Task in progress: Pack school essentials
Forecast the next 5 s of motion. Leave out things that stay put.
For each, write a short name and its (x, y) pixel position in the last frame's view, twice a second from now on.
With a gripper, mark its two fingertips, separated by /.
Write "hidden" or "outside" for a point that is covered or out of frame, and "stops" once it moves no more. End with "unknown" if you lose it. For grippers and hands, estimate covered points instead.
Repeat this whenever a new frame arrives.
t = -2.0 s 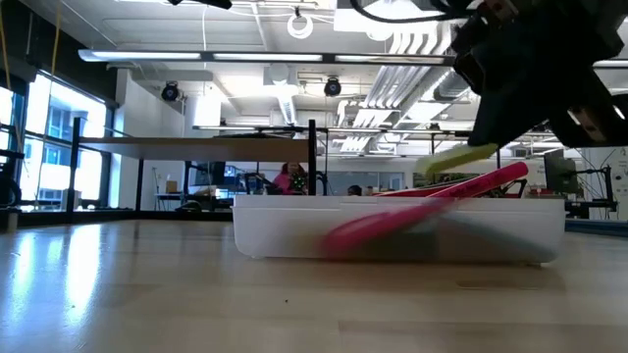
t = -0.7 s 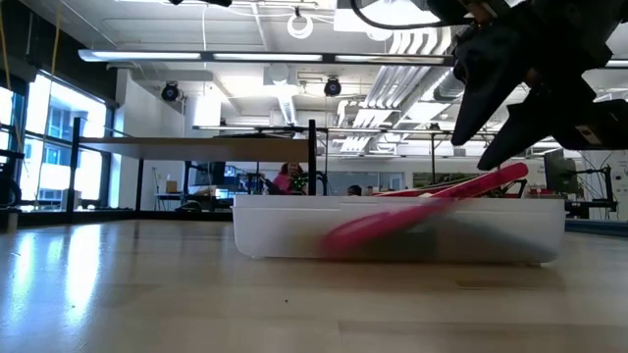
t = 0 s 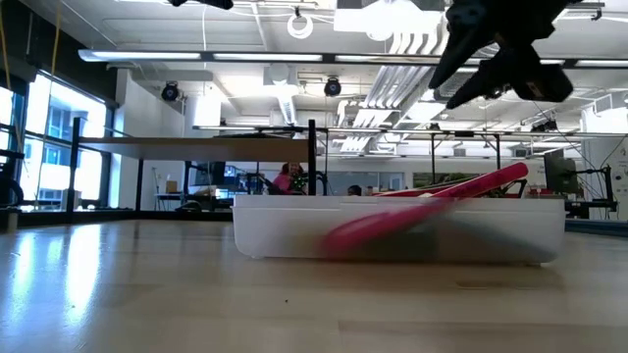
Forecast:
robot's left gripper: (229, 7)/outside (227, 42)/outside (193, 59)/outside (135, 58)/(136, 16) (157, 45)/outside (205, 84)/(221, 21) (221, 146)/(241, 94) (228, 201)/(259, 159) (219, 220)/(255, 178) (220, 220)/(256, 179) (224, 218)/(261, 180)
robot's right gripper: (433, 91)/(447, 108) (417, 67)/(426, 80) (412, 89)/(422, 102) (405, 74)/(415, 87) (404, 104)/(414, 116) (414, 134)/(427, 145) (418, 170)/(432, 177) (420, 191)/(433, 196) (425, 206)/(439, 210) (425, 217)/(435, 217) (430, 218)/(431, 218)

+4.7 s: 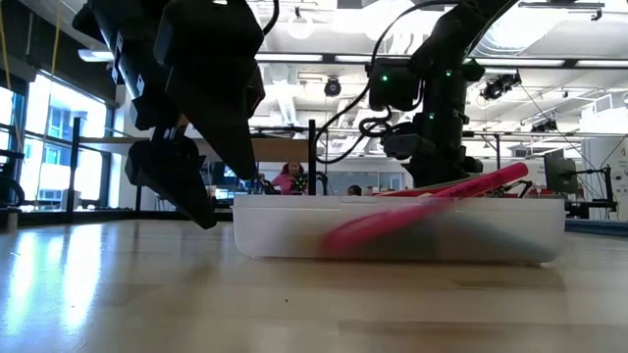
yellow-green highlighter: (446, 218) (436, 219) (426, 220) (416, 222) (423, 224) (427, 226) (427, 227) (437, 232) (445, 237) stops
clear pencil box with orange lid: (397, 227) (382, 223) (367, 219) (352, 215) (357, 213) (359, 211) (358, 208) (367, 201) (377, 197) stops
red and gray scissors: (417, 192) (402, 189) (386, 186) (371, 182) (377, 186) (383, 189) (383, 190) (390, 193) (411, 198) (421, 199) (420, 199)
pink pen: (425, 209) (410, 209) (395, 209) (381, 209) (381, 211) (379, 213) (375, 217) (386, 224) (398, 230) stops
yellow Crayola crayon box: (368, 235) (351, 231) (335, 227) (318, 224) (323, 224) (325, 225) (320, 227) (329, 225) (337, 215) stops
robot's left gripper: (220, 220)/(257, 179) (221, 226)/(258, 189) (211, 243)/(258, 206) (214, 243)/(265, 206) (219, 241)/(273, 204) (254, 230)/(309, 195) (254, 237)/(310, 204) (256, 237)/(311, 205) (266, 219)/(318, 178) (266, 203)/(314, 153) (252, 212)/(301, 179)
robot's right gripper: (426, 217)/(434, 218) (430, 218)/(431, 218) (430, 217)/(430, 217) (422, 187)/(422, 187) (429, 173)/(429, 173) (429, 173)/(429, 173) (427, 165)/(427, 165) (421, 144)/(421, 144) stops

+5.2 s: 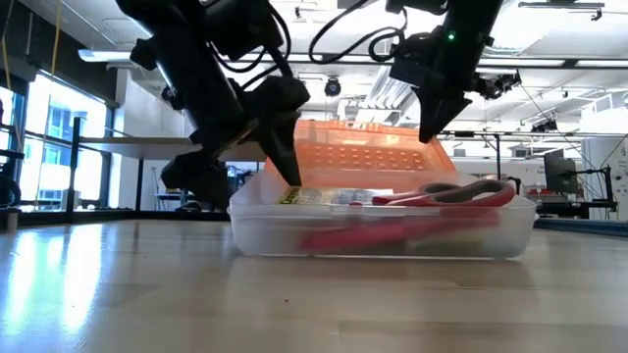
yellow-green highlighter: (448, 241) (408, 238) (394, 235) (465, 241) (481, 245) (479, 246) (474, 246) (481, 249) (453, 248) (442, 247) (455, 243)
clear pencil box with orange lid: (379, 196) (350, 195) (339, 190) (391, 196) (403, 196) (399, 196) (395, 195) (396, 192) (375, 193) (368, 191) (375, 188)
red and gray scissors: (420, 199) (383, 197) (370, 197) (433, 199) (450, 200) (448, 200) (444, 200) (449, 201) (419, 201) (411, 201) (423, 198)
pink pen: (400, 230) (360, 227) (346, 227) (416, 231) (434, 234) (430, 235) (424, 235) (433, 237) (399, 238) (391, 237) (406, 231)
yellow Crayola crayon box: (338, 213) (318, 216) (305, 217) (349, 215) (357, 213) (352, 211) (347, 209) (353, 203) (326, 203) (317, 204) (331, 213)
robot's left gripper: (248, 216)/(297, 187) (243, 215)/(291, 195) (243, 216)/(291, 197) (251, 219)/(295, 187) (258, 176)/(296, 135) (259, 150)/(291, 113) (290, 147)/(312, 101) (297, 133)/(311, 78) (291, 158)/(309, 107) (294, 152)/(306, 117) (296, 150)/(302, 134)
robot's right gripper: (424, 141)/(424, 141) (422, 140)/(422, 140) (416, 126)/(416, 126) (424, 135)/(424, 135) (430, 137)/(430, 137) (429, 138)/(429, 138) (426, 137)/(426, 137) (423, 137)/(423, 137) stops

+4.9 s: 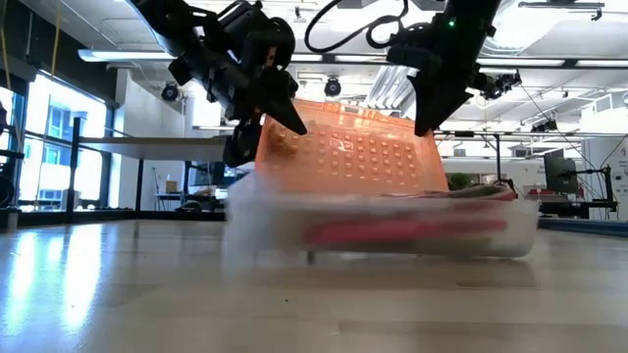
yellow-green highlighter: (454, 242) (459, 247) (466, 249) (434, 249) (422, 244) (418, 239) (420, 239) (431, 241) (415, 235) stops
clear pencil box with orange lid: (374, 188) (380, 187) (385, 187) (360, 189) (352, 190) (351, 190) (352, 189) (358, 187) (350, 187) (354, 189) (357, 190)
red and gray scissors: (421, 197) (430, 201) (437, 202) (403, 200) (391, 199) (386, 198) (383, 198) (378, 200) (363, 198) (369, 199) (374, 200)
pink pen: (405, 229) (409, 238) (415, 240) (375, 242) (363, 237) (366, 234) (369, 234) (378, 237) (364, 234) (373, 232) (380, 230)
yellow Crayola crayon box: (330, 216) (334, 203) (341, 202) (306, 202) (299, 205) (299, 211) (305, 211) (312, 209) (302, 219) (313, 224) (320, 227)
robot's left gripper: (295, 151)/(302, 131) (297, 150)/(300, 141) (297, 149)/(300, 141) (297, 149)/(300, 141) (297, 152)/(301, 144) (297, 157)/(302, 150) (299, 155)/(303, 148) (301, 150)/(304, 142) (298, 155)/(302, 148) (293, 163)/(298, 157) (292, 164)/(298, 158)
robot's right gripper: (419, 136)/(423, 136) (417, 128)/(424, 129) (420, 96)/(428, 100) (422, 73)/(430, 80) (375, 55)/(382, 69) (415, 146)/(424, 158) (401, 191)/(411, 196) (399, 195)/(410, 200) (395, 153)/(407, 162) (366, 115)/(374, 133) (315, 182)/(325, 194)

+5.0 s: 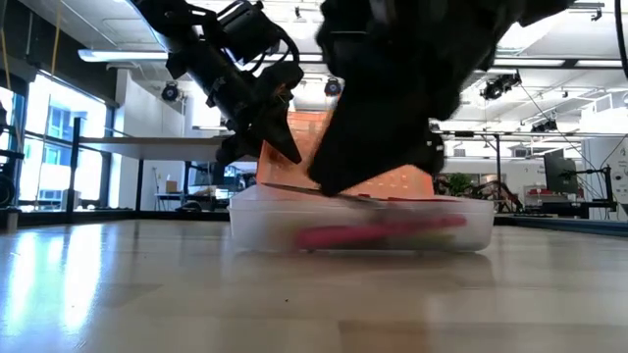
clear pencil box with orange lid: (357, 190) (358, 190) (357, 188) (364, 187) (365, 186) (363, 185) (367, 183) (373, 181) (374, 185) (373, 194) (376, 204)
red and gray scissors: (374, 200) (371, 202) (368, 203) (376, 204) (378, 204) (377, 204) (385, 206) (396, 208) stops
pink pen: (380, 230) (382, 230) (380, 230) (388, 230) (390, 230) (389, 230) (391, 232) stops
yellow Crayola crayon box: (320, 227) (322, 227) (322, 227) (330, 227) (332, 227) (331, 226) (335, 213) (340, 197) (340, 195) (337, 202) (339, 212)
robot's left gripper: (292, 164)/(298, 158) (292, 164)/(298, 158) (292, 164)/(298, 158) (294, 162)/(298, 156) (294, 160)/(299, 151) (292, 162)/(300, 150) (290, 161)/(300, 137) (291, 149)/(299, 124) (290, 152)/(298, 128) (269, 172)/(279, 156) (258, 179)/(267, 165)
robot's right gripper: (315, 182)/(325, 194) (302, 190)/(312, 199) (297, 191)/(309, 201) (313, 200)/(325, 209) (316, 203)/(327, 211) (317, 204)/(328, 212) (320, 208)/(332, 216) (321, 210)/(333, 218) (326, 216)/(338, 224) (319, 211)/(332, 219) (316, 186)/(330, 198)

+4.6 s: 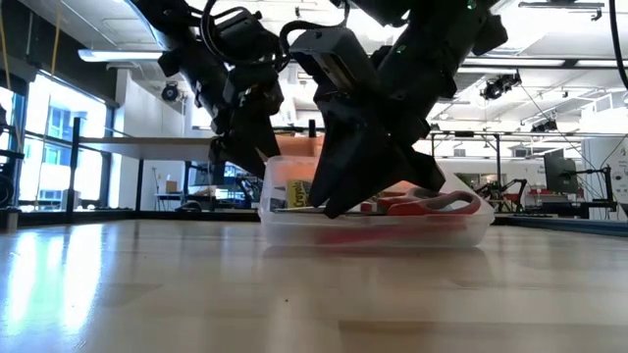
clear pencil box with orange lid: (373, 195) (377, 206) (380, 216) (383, 223) (383, 223) (383, 223) (383, 223) (383, 223) (383, 223) (385, 221) (385, 214)
red and gray scissors: (392, 206) (396, 209) (400, 213) (402, 215) (402, 215) (402, 215) (402, 215) (402, 215) (402, 215) (408, 215) (411, 216)
pink pen: (391, 232) (395, 232) (399, 231) (401, 230) (401, 230) (401, 230) (401, 230) (401, 230) (401, 230) (406, 231) (409, 232)
yellow Crayola crayon box: (337, 203) (339, 214) (342, 226) (343, 232) stops
robot's left gripper: (268, 173)/(278, 157) (253, 181)/(262, 168) (243, 185)/(250, 169) (238, 179)/(243, 157) (241, 173)/(258, 147) (238, 178)/(265, 151) (240, 204)/(272, 178) (242, 217)/(275, 194) stops
robot's right gripper: (318, 210)/(331, 219) (318, 189)/(331, 200) (329, 158)/(341, 168) (382, 145)/(391, 150) (403, 136)/(410, 140) (401, 174)/(409, 180) (396, 194)/(405, 200) (398, 211)/(408, 215) (402, 217)/(407, 219) (402, 206)/(403, 207) (404, 183)/(405, 183)

